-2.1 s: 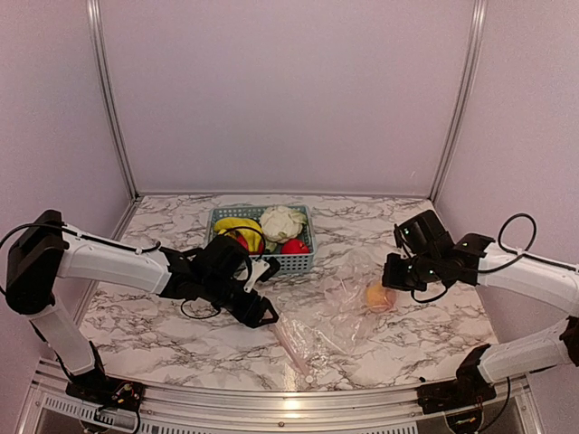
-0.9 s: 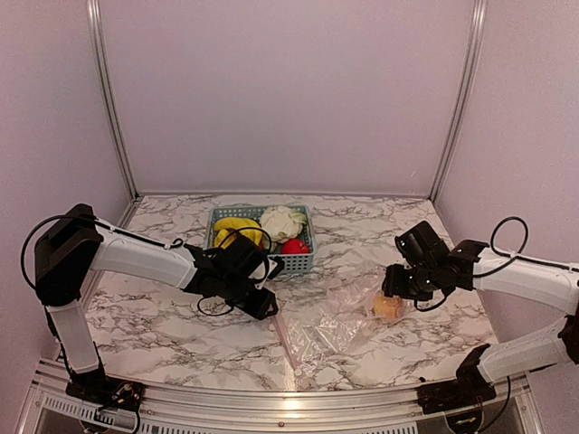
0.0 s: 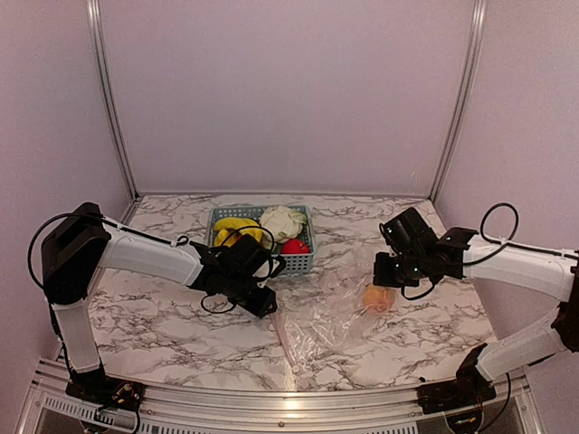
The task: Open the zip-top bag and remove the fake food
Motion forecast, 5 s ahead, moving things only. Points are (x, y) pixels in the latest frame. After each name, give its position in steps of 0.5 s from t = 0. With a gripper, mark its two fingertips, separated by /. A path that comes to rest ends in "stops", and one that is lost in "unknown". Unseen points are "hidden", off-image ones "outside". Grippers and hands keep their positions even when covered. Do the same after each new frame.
clear zip-top bag: (329, 313) (328, 308) (328, 306) (327, 308) (327, 306) (328, 298) (328, 296) (329, 305) (330, 310) stops
yellow-orange fake peach: (378, 297) (367, 297) (360, 301) (355, 307) (351, 306) (342, 303) (326, 300) (318, 300) stops
robot's left gripper: (267, 305)/(275, 310) (264, 299)/(272, 304) (263, 299)/(271, 304) (260, 299)/(268, 304) (277, 311)/(283, 315) (280, 310)/(286, 314) (281, 309)/(287, 313) (275, 295)/(288, 303) (253, 293)/(265, 300) (253, 303)/(264, 309) (265, 308)/(276, 315)
robot's right gripper: (378, 276)/(378, 276) (377, 271)/(377, 271) (377, 264)/(377, 264) (377, 275)/(377, 275) (374, 269)/(374, 269) (369, 256)/(369, 256) (371, 259)/(371, 259) (372, 265)/(394, 267) (368, 256)/(382, 257) (340, 273)/(343, 273) (333, 287)/(336, 287)

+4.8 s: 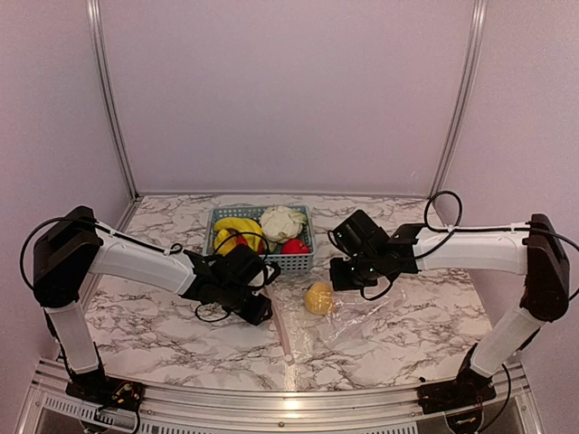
yellow-orange fake peach: (319, 298) (315, 304) (309, 307) (306, 309) (306, 309) (306, 309) (306, 309) (304, 310) stops
robot's left gripper: (260, 309)/(271, 316) (268, 307)/(281, 315) (269, 309)/(286, 321) (276, 303)/(292, 317) (270, 302)/(286, 316) (261, 303)/(278, 317) (253, 304)/(268, 317) (255, 302)/(270, 316) (262, 302)/(278, 318) (266, 304)/(282, 325) (262, 298)/(278, 323)
robot's right gripper: (333, 281)/(336, 281) (331, 295)/(337, 295) (323, 300)/(341, 298) (321, 301)/(343, 298) (315, 282)/(334, 280) (313, 293)/(327, 292) (317, 297)/(319, 296) (318, 299)/(318, 299) (318, 306)/(318, 306) stops

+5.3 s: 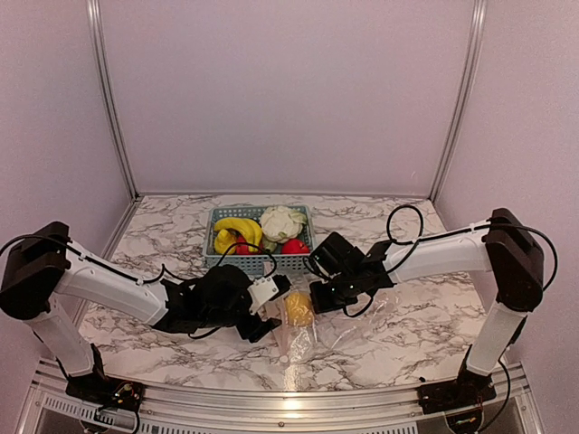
yellow-orange fake peach: (299, 309) (299, 309) (299, 309) (299, 308) (287, 307) (273, 307) (252, 279) (242, 235) (230, 237) (227, 240) (226, 241)
robot's left gripper: (266, 297)/(281, 324) (278, 293)/(291, 323) (292, 294)/(305, 325) (294, 296)/(306, 322) (289, 292)/(301, 318) (266, 293)/(281, 318) (240, 270)/(260, 291) (227, 225)/(250, 235) (214, 231)/(237, 236) (213, 237)/(236, 239) (212, 240)/(237, 242)
robot's right gripper: (315, 305)/(315, 305) (314, 304)/(314, 304) (313, 305)/(313, 305) (313, 304)/(313, 304) (322, 299)/(322, 299) (324, 297)/(324, 297) (324, 292)/(324, 292) (324, 281)/(329, 280) (322, 267)/(337, 267) (325, 248)/(351, 248) (328, 246)/(356, 246)

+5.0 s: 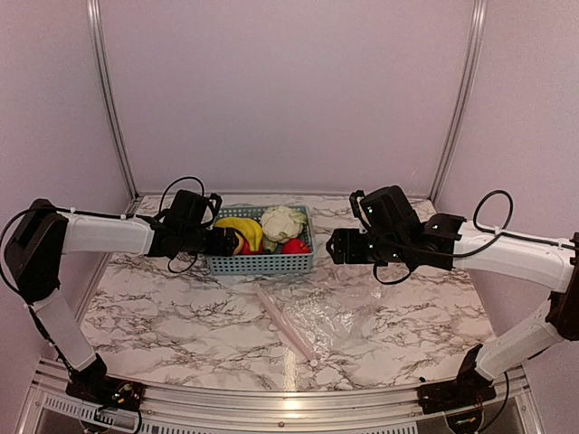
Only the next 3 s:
robot's left gripper: (211, 239)/(237, 242) (200, 231)/(231, 233) (205, 214)/(237, 217) (208, 201)/(239, 204) (208, 199)/(239, 202) stops
robot's right gripper: (328, 246)/(356, 246) (325, 245)/(361, 246) (335, 228)/(371, 232) (363, 197)/(397, 211) (365, 193)/(399, 205) stops

